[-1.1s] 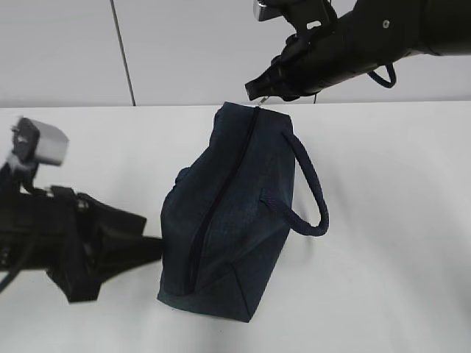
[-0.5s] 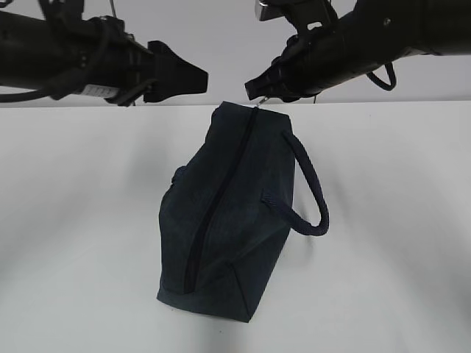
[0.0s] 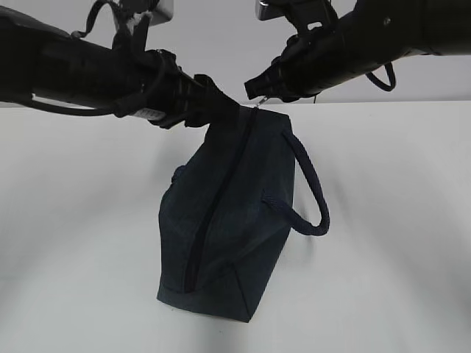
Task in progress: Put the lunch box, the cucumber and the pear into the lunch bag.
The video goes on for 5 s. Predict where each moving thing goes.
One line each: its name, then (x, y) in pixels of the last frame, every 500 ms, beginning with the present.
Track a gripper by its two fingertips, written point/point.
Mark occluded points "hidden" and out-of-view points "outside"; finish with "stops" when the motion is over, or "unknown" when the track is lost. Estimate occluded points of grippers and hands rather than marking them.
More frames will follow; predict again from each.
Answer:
dark blue lunch bag: (232, 213) (230, 211) (228, 196) (226, 193) stops
robot's left gripper: (219, 110)/(237, 111) (230, 130)/(232, 130) (228, 112)/(230, 112) (214, 101)/(218, 102) (193, 85)/(223, 94) (115, 83)/(148, 93) outside/(23, 117) outside stops
robot's right gripper: (268, 91)/(269, 91) (267, 94)/(267, 94) (286, 105)/(286, 105) (286, 111)/(288, 111) (270, 66)/(301, 62) (318, 68)/(351, 63) (433, 185)/outside outside outside stops

